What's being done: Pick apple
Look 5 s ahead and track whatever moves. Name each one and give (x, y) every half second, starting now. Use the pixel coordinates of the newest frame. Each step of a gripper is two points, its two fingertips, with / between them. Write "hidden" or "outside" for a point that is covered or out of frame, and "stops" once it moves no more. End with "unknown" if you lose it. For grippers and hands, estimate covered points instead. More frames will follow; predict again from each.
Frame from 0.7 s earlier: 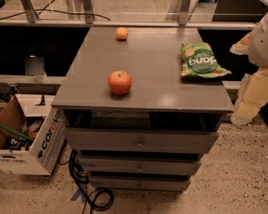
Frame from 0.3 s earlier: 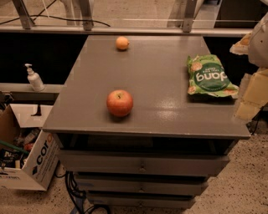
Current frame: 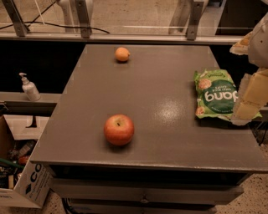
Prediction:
red apple: (119, 130) (119, 130) (119, 130) (119, 130) (119, 130) (119, 130) (119, 130) (119, 130) (119, 130) (117, 128) (113, 122)
robot gripper: (231, 50)/(237, 122) (228, 49)/(235, 120) (211, 55)/(220, 123) (187, 65)/(198, 129) (164, 75)/(176, 135) (148, 81)/(165, 143) (147, 81)/(163, 143) (133, 83)/(148, 142) (117, 87)/(134, 143) (109, 96)/(124, 145) (105, 110)/(114, 140)

